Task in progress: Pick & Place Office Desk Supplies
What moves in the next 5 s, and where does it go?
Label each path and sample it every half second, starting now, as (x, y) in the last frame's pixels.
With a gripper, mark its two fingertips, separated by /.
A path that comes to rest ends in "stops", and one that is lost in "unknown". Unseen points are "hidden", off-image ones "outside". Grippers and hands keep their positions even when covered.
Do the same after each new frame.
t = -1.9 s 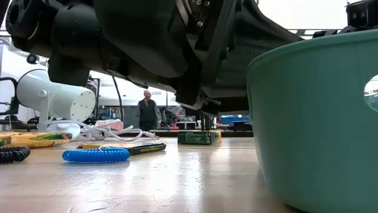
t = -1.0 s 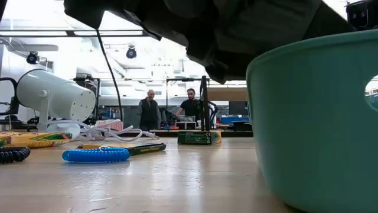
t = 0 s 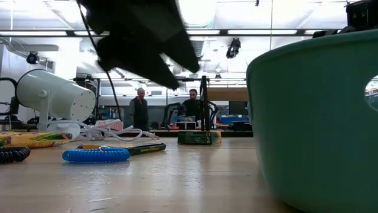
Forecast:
robot's left gripper: (181, 87)/(200, 70) (89, 94)/(105, 82) outside outside outside outside outside outside outside (8, 75)/(8, 74) outside

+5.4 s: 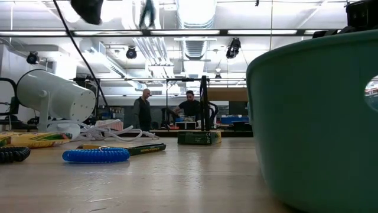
robot's left gripper: outside outside (297, 28)/(297, 28) (288, 80)/(291, 78) (283, 86)/(294, 79) (274, 102)/(284, 100) (262, 98)/(270, 97) (274, 88)/(285, 85) (258, 52)/(270, 31) (164, 63)/(169, 40) outside

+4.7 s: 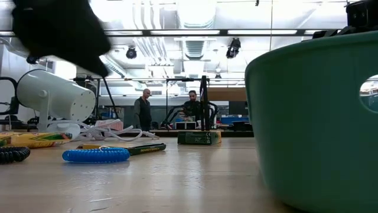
robot's left gripper: (112, 75)/(114, 50) outside outside outside outside outside outside outside outside outside outside

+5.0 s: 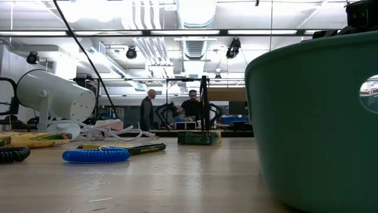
thin green rubber band: hidden (34, 49) (146, 3) (214, 18) (281, 33) hidden hidden hidden hidden hidden hidden
robot's left gripper: outside (52, 8)/outside outside outside (288, 8)/(292, 2) (332, 48)/(339, 43) (320, 66)/(343, 49) (315, 58)/(345, 28) outside outside outside

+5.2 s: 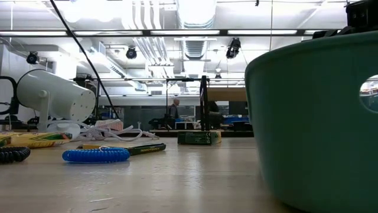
wide blue rubber band: hidden hidden hidden hidden hidden hidden hidden hidden (57, 32) (136, 30) (168, 39)

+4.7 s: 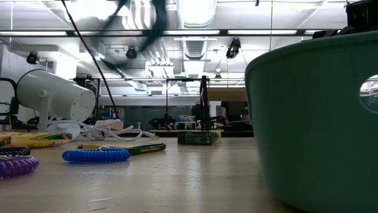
wide blue rubber band: (135, 25) (190, 49) (232, 30) (250, 33) (269, 36) (358, 53) (337, 68) (342, 93) (347, 117) (348, 127) (348, 127)
robot's left gripper: outside outside outside outside outside outside (343, 11)/(343, 10) (327, 55)/(328, 47) (305, 75)/(309, 58) (252, 58)/(259, 34) (156, 80)/(161, 63)

